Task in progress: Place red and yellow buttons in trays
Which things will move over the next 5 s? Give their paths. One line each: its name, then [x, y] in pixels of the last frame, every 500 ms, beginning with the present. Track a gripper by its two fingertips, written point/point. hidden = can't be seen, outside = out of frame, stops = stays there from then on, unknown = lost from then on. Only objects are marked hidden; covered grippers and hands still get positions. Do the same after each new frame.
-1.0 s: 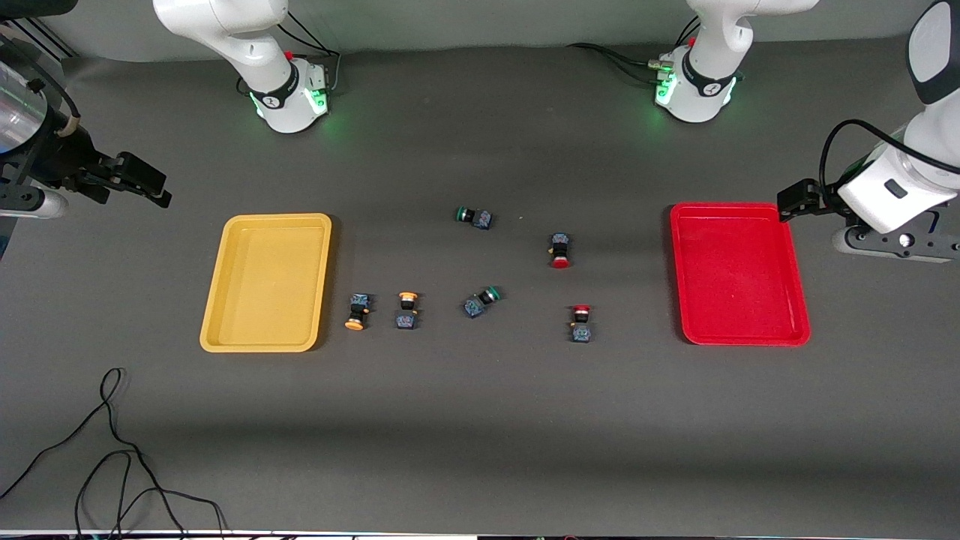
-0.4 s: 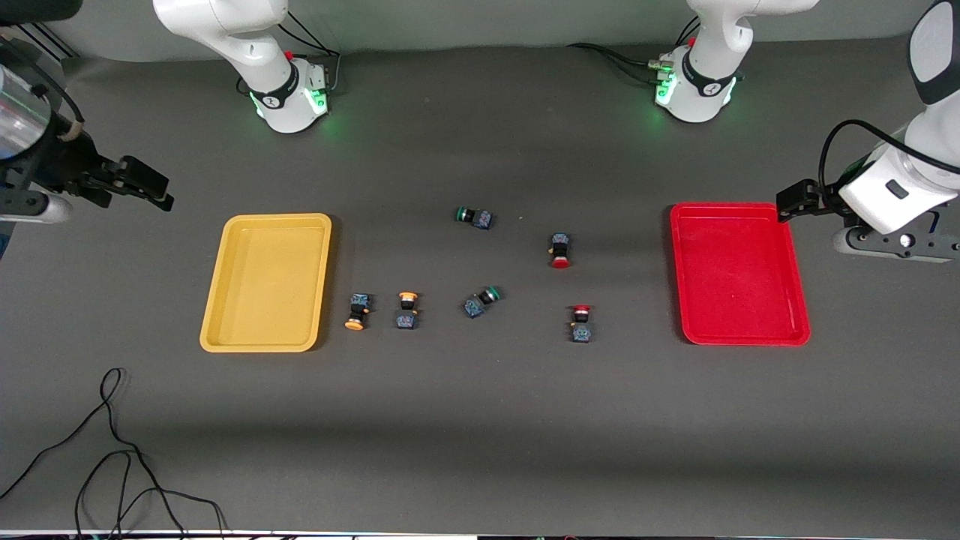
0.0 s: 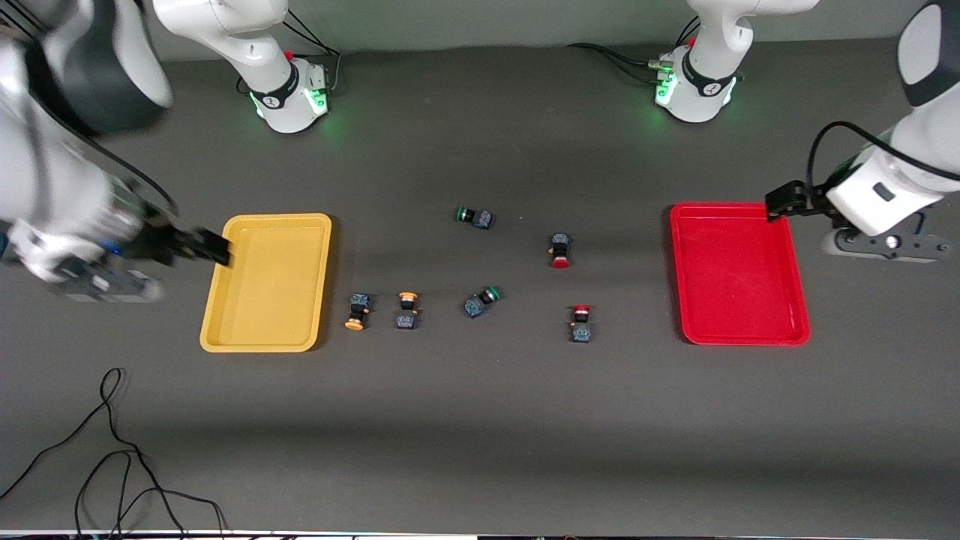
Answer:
yellow push button: [357, 310] [357, 310] [358, 312] [358, 313] [339, 308] [310, 300] [294, 295] hidden [294, 295] stops
yellow push button: [406, 310] [406, 310] [406, 310] [406, 310] [406, 310] [406, 310] [406, 310] [406, 310] [407, 310] [381, 305] [306, 290]
red push button: [559, 251] [559, 251] [559, 251] [559, 251] hidden hidden hidden [737, 265] [722, 272] [715, 274] hidden
robot's left gripper: [771, 218]/[831, 222] [633, 219]/[684, 224] [538, 204]/[584, 207] [540, 235]/[579, 237] [540, 244]/[572, 245] [553, 253]/[570, 253] [608, 250]/[629, 248] [752, 259]/[774, 257] [709, 271]/[727, 271] [720, 278]/[766, 278] [688, 286]/[737, 285]
robot's right gripper: [174, 261]/[227, 262] [297, 325]/[339, 330] [332, 316]/[369, 324] [350, 309]/[372, 315] [333, 303]/[351, 308] [269, 287]/[295, 294] [272, 297]/[312, 309] [364, 321]/[404, 329] [389, 324]/[418, 331] [396, 326]/[412, 331] [312, 316]/[331, 318]

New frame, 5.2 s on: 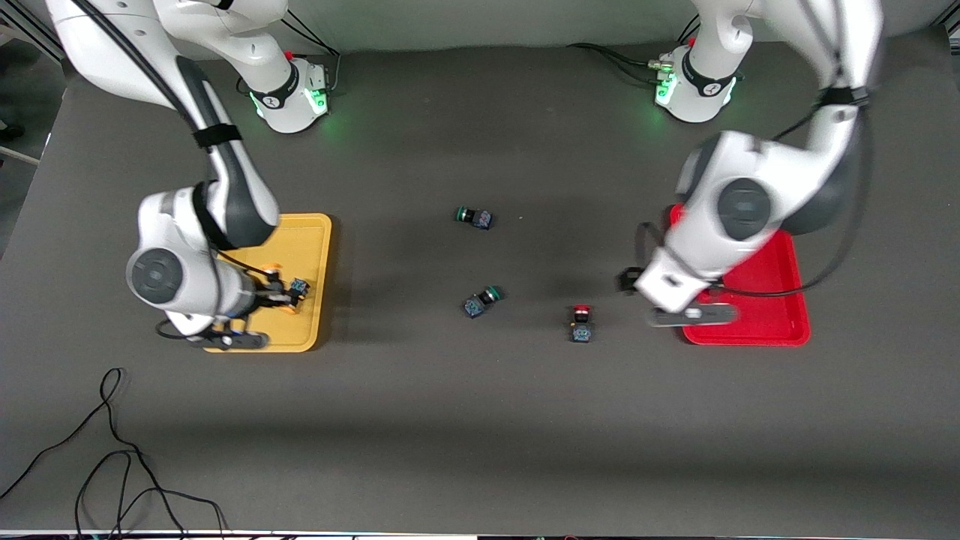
yellow push button: [273, 283] [257, 267] [267, 280] stops
red push button: [581, 324] hidden hidden hidden hidden [771, 286] [775, 280] stops
robot's left gripper: [629, 292]/[677, 289] [567, 323]/[608, 320] [562, 324]/[596, 322] [570, 330]/[587, 328] [624, 307]/[644, 304] [764, 280]/[785, 280] [760, 274]/[782, 274] [784, 270]/[830, 272] [823, 237]/[878, 238] [788, 225]/[848, 228] [790, 217]/[851, 221]
robot's right gripper: [264, 301]/[282, 302] [248, 282]/[265, 282] [220, 286]/[261, 287] [102, 252]/[155, 253] [81, 227]/[137, 228] stops

